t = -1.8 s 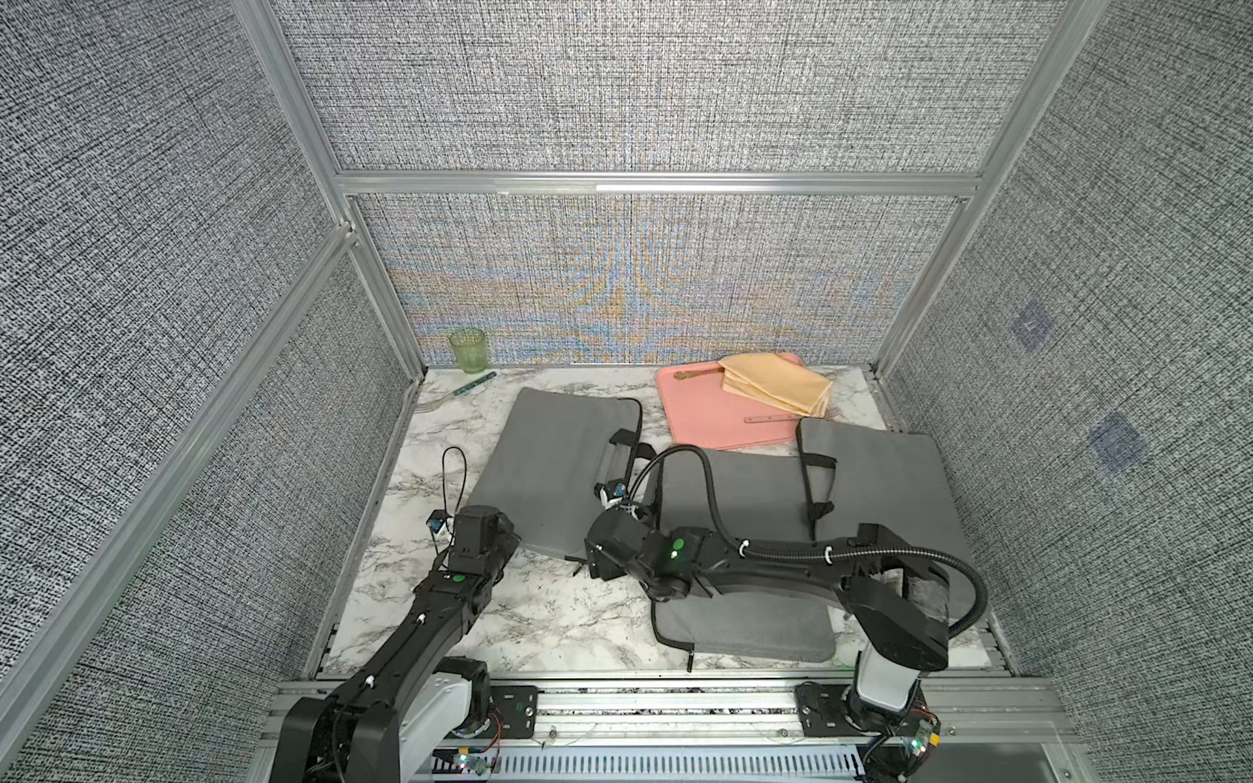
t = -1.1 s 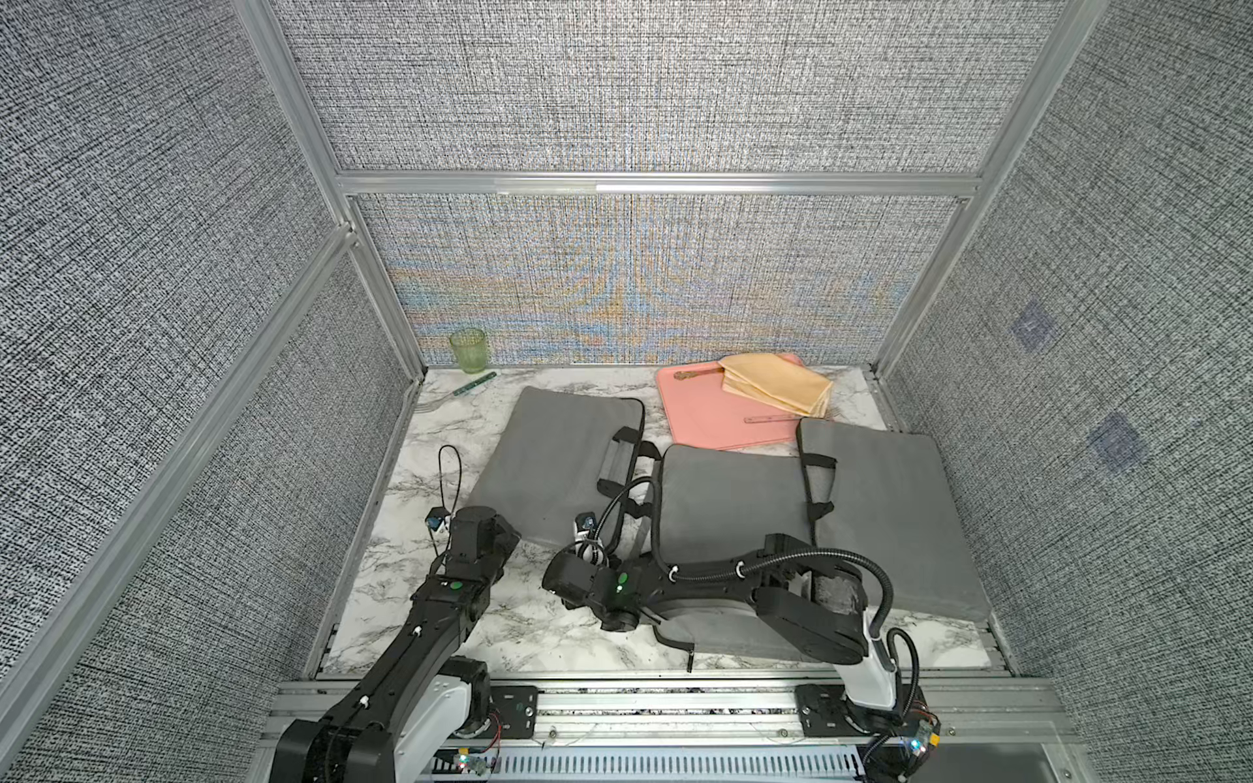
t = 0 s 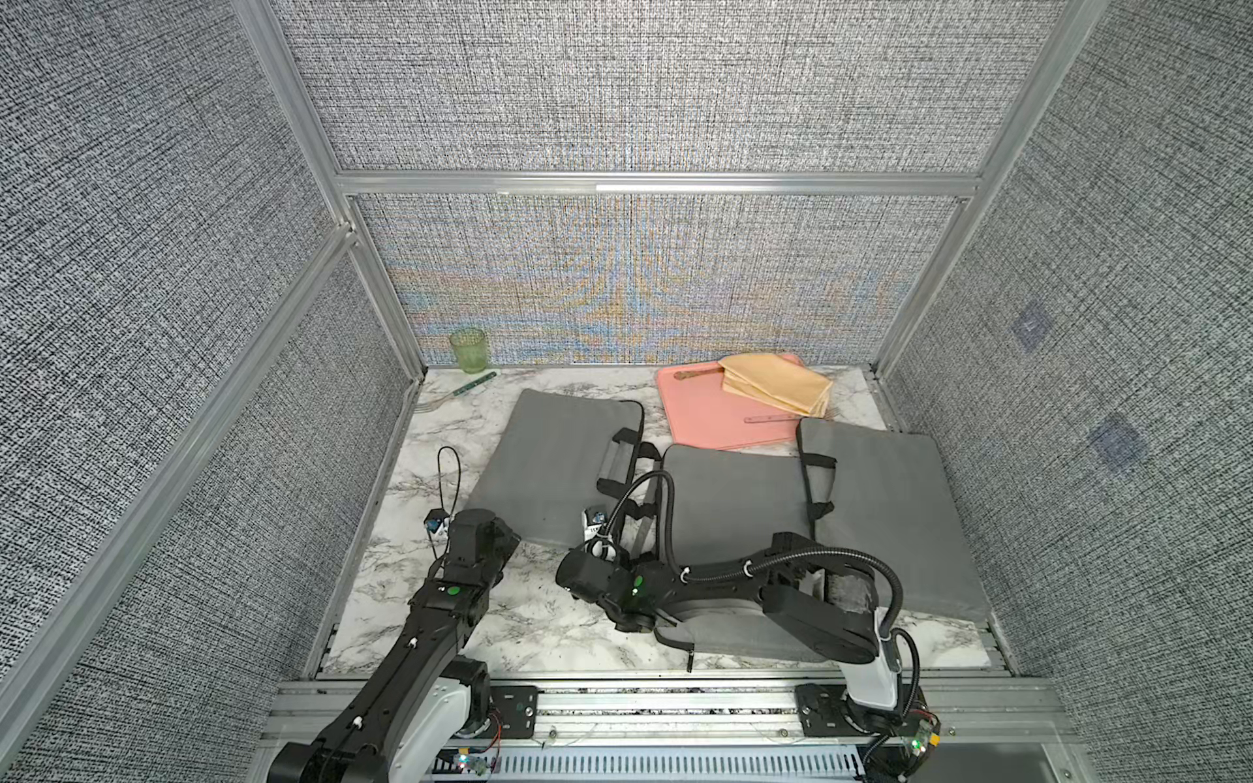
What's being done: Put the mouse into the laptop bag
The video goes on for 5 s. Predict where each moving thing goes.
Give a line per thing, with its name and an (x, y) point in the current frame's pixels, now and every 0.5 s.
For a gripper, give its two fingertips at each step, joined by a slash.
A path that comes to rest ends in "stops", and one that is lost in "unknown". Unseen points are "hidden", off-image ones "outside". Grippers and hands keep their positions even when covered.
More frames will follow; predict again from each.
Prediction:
gray laptop bag: (560, 470) (561, 473) (554, 482) (550, 487) (556, 489) (566, 493) (564, 495) (560, 496) (562, 499) (567, 500) (541, 496)
robot's left gripper: (499, 531)/(500, 530) (505, 532)/(506, 531) (494, 550)/(494, 548) (492, 557)/(492, 556) (493, 559)/(493, 557) (498, 557)/(499, 555) (488, 559)/(488, 557) (487, 558)/(488, 557) (482, 557)/(482, 556) (490, 561)/(490, 559) (479, 571)/(479, 569)
robot's right gripper: (586, 552)/(587, 552) (595, 560)/(596, 560) (598, 574)/(624, 563) (567, 592)/(599, 572) (581, 573)/(582, 572) (585, 578)/(589, 576) (564, 591)/(584, 578) (566, 610)/(586, 598) (560, 594)/(566, 591) (579, 600)/(580, 599) (587, 576)/(587, 575)

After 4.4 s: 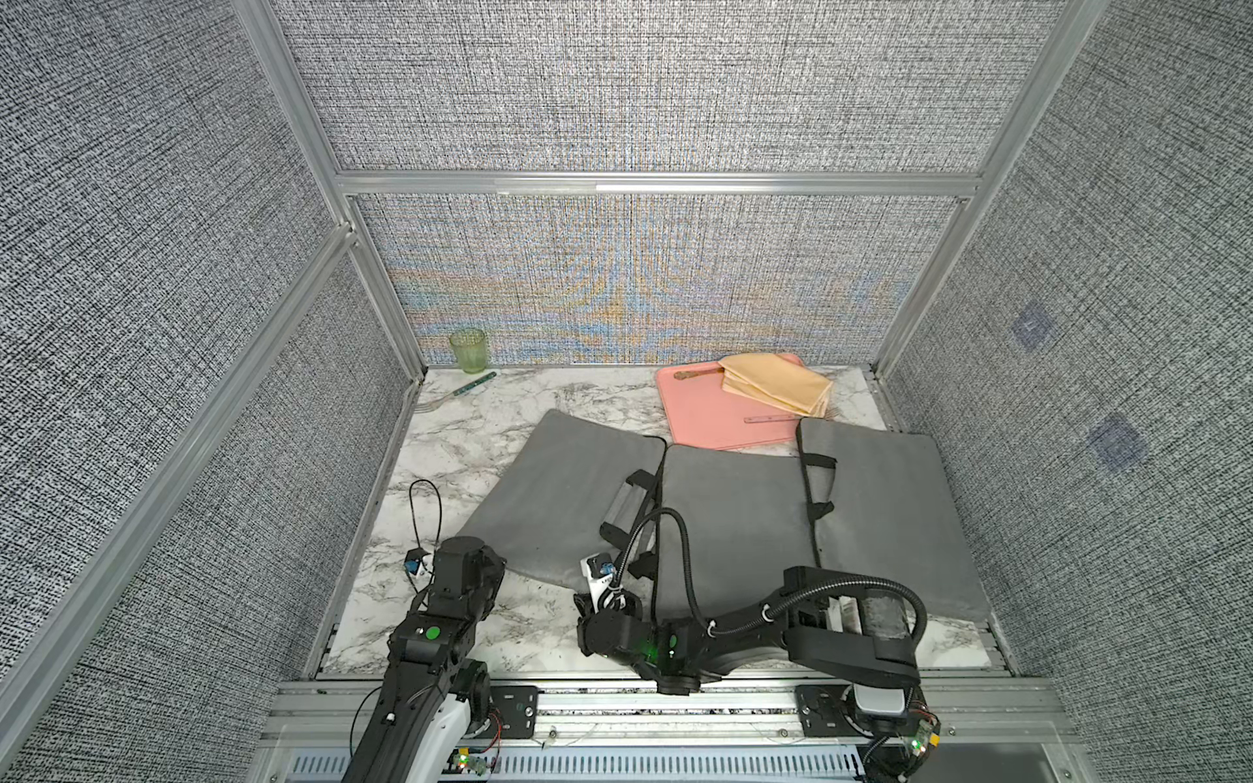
gray laptop bag: (570, 501) (554, 497) (523, 496) (514, 497) (505, 495) (502, 497) (500, 493) (509, 494) (522, 497) (518, 500) (507, 501)
robot's left gripper: (488, 560)/(489, 559) (481, 563)/(482, 561) (463, 583)/(464, 582) (447, 549)/(474, 508) (472, 595)/(499, 547) (510, 578)/(511, 574) (505, 566)/(507, 562) (478, 567)/(479, 563) (440, 554)/(443, 544) (460, 574)/(478, 524) (516, 595)/(526, 546)
robot's right gripper: (576, 598)/(578, 597) (585, 586)/(586, 586) (593, 585)/(594, 584) (535, 609)/(535, 609) (530, 601)/(531, 601) (527, 606)/(528, 605) (569, 555)/(570, 555) (597, 531)/(598, 530) (632, 529)/(632, 529) (601, 553)/(602, 553) (565, 577)/(566, 577)

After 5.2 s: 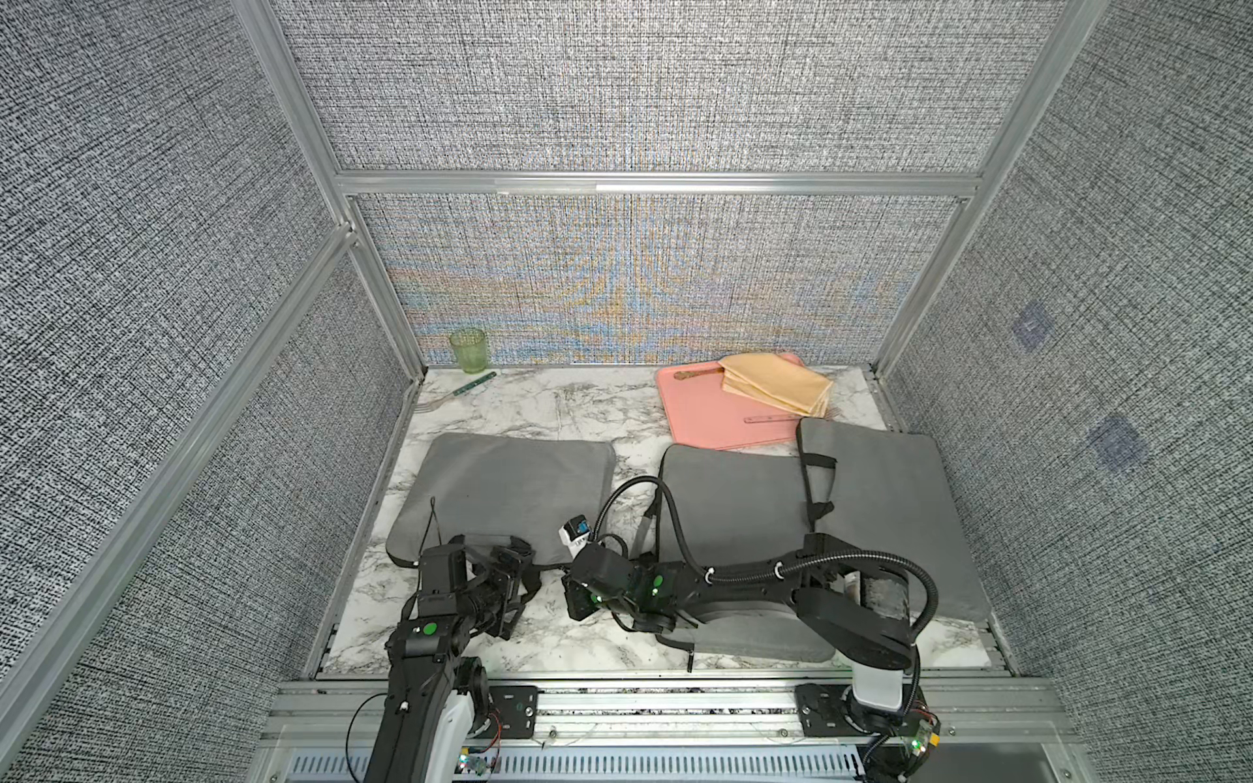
gray laptop bag: (505, 501) (503, 492) (502, 489) (501, 487) (500, 487) (497, 490) (496, 496) (507, 497) (545, 489) (559, 492) (560, 493)
robot's left gripper: (524, 605)/(533, 554) (531, 552)/(533, 548) (528, 544)/(535, 532) (531, 585)/(548, 546) (540, 569)/(541, 566) (539, 567)/(540, 565) (528, 584)/(529, 583) (526, 587)/(527, 586) (518, 566)/(519, 565) (468, 550)/(509, 513) (414, 546)/(461, 516)
robot's right gripper: (562, 581)/(562, 580) (578, 579)/(579, 578) (590, 563)/(591, 562) (558, 575)/(559, 574) (564, 583)/(564, 583) (580, 558)/(584, 556) (577, 481)/(619, 472) (601, 475)/(602, 475) (635, 522)/(636, 522) (615, 545)/(660, 535) (784, 484)/(842, 484)

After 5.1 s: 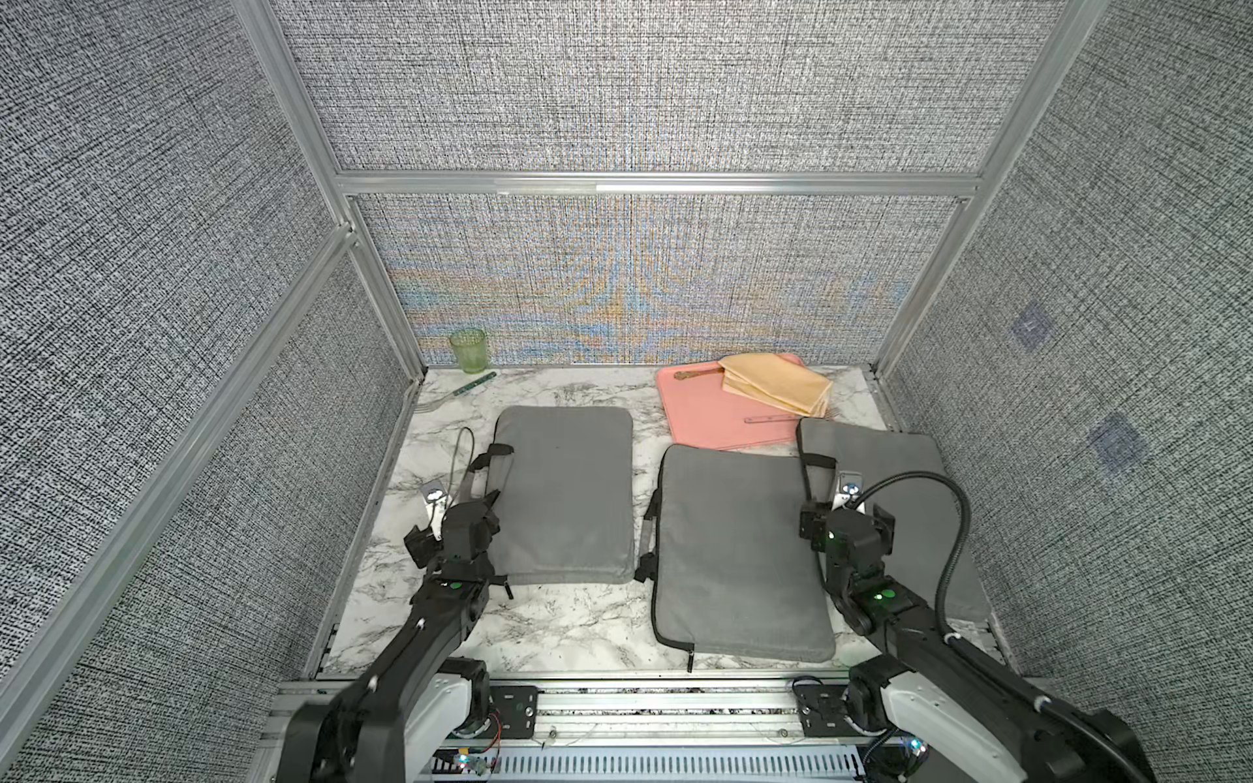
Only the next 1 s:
robot's left gripper: (419, 529)/(469, 504) (451, 473)/(501, 465) (461, 477)/(511, 471)
robot's right gripper: (813, 500)/(869, 507) (799, 474)/(848, 479) (790, 471)/(839, 473)

